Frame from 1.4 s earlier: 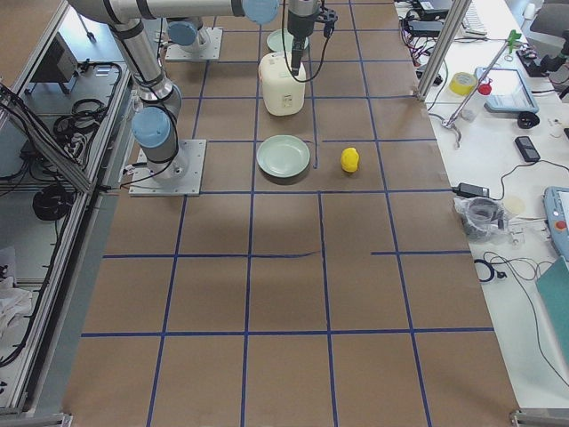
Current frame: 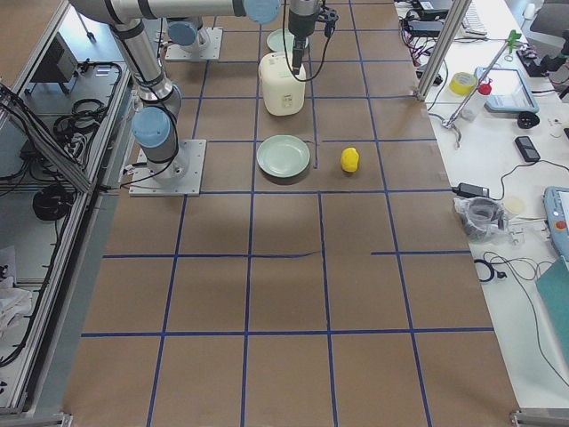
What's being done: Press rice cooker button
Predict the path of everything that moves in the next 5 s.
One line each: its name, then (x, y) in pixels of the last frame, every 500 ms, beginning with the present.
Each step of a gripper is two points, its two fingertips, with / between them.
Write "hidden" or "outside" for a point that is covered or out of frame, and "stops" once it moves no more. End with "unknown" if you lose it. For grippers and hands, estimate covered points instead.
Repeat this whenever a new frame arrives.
robot gripper: (295, 75)/(297, 75) (295, 75)/(297, 75) (294, 76)/(296, 76) (294, 77)/(296, 77) (293, 77)/(295, 77) (292, 76)/(294, 76) (290, 68)/(292, 68) (288, 62)/(290, 62) (287, 66)/(289, 66) (286, 70)/(288, 70) (286, 72)/(287, 72)

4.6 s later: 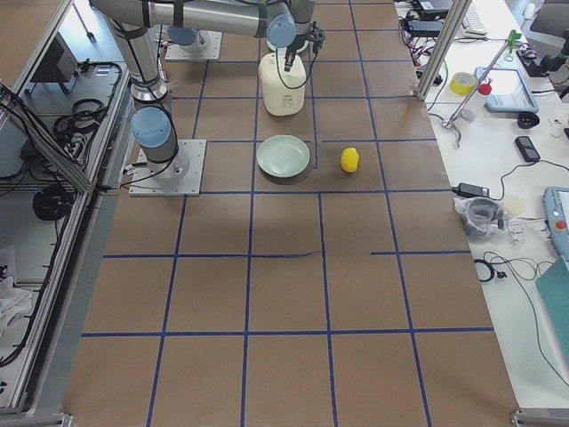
cream rice cooker lid: (282, 67) (282, 67) (282, 67) (282, 67) (282, 67) (281, 62) (280, 49) (278, 36) stops
robot gripper: (286, 71)/(288, 71) (285, 73)/(287, 73) (284, 74)/(286, 74) (284, 75)/(286, 75) (284, 75)/(286, 75) (287, 72)/(289, 72) (295, 66)/(297, 66) (303, 60)/(305, 60) (306, 66)/(308, 66) (306, 73)/(308, 73) (305, 73)/(307, 73)

